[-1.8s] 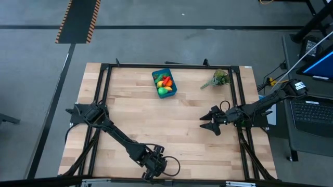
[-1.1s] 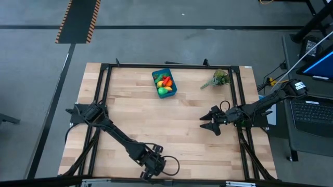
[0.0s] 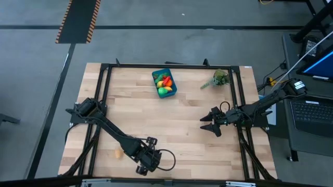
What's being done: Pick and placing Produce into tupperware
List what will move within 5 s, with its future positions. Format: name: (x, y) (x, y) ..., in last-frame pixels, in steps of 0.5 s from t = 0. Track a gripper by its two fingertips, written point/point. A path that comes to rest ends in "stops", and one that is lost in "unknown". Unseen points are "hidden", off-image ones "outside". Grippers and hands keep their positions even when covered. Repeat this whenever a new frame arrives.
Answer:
robot's left gripper: (154, 157)/(153, 158) (160, 153)/(159, 156) (154, 145)/(152, 155) (134, 136)/(134, 146) (120, 147)/(119, 158) (119, 148)/(119, 159) (115, 146)/(115, 156) (117, 150)/(117, 161) stops

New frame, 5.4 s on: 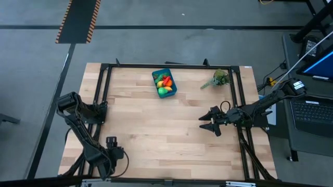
tan toy potato: hidden hidden hidden hidden hidden (124, 138) (127, 130) (135, 124) (142, 116) (150, 106) (157, 98)
robot's left gripper: (118, 149)/(118, 159) (120, 149)/(119, 159) (120, 150)/(119, 158) (120, 150)/(120, 157) (122, 145)/(123, 152) (128, 132)/(128, 140) (130, 125)/(130, 133) (138, 123)/(136, 130) (146, 114)/(144, 121) (154, 106)/(152, 112) (160, 97)/(158, 103)

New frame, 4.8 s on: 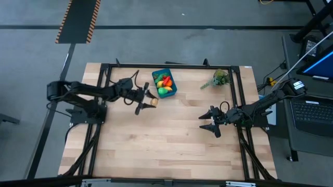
tan toy potato: (155, 102) (161, 93) (167, 76) (166, 71) (164, 71) (162, 74) hidden hidden hidden hidden hidden
robot's left gripper: (159, 101)/(157, 107) (164, 92)/(163, 98) (171, 74)/(172, 79) (167, 69)/(169, 74) (164, 70)/(167, 75) (162, 73)/(164, 78) (160, 73)/(163, 78) (161, 75)/(164, 79) (163, 75)/(165, 80) (162, 75)/(164, 81) (163, 76)/(165, 83)

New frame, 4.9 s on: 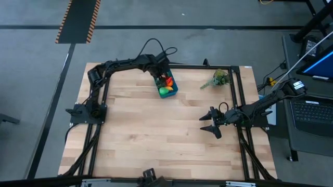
robot's left gripper: (162, 75)/(165, 82) (170, 91)/(170, 99) (144, 92)/(142, 102) (129, 94)/(127, 104) (129, 98)/(127, 108) (132, 102)/(130, 111) stops
robot's right gripper: (200, 129)/(199, 120) (203, 131)/(199, 122) (220, 131)/(212, 121) (222, 124)/(215, 113) (216, 127)/(211, 117) (217, 128)/(211, 117) (215, 125)/(210, 114) (213, 123)/(210, 112) (207, 114)/(207, 104) (208, 119)/(206, 109) (208, 121)/(205, 111)

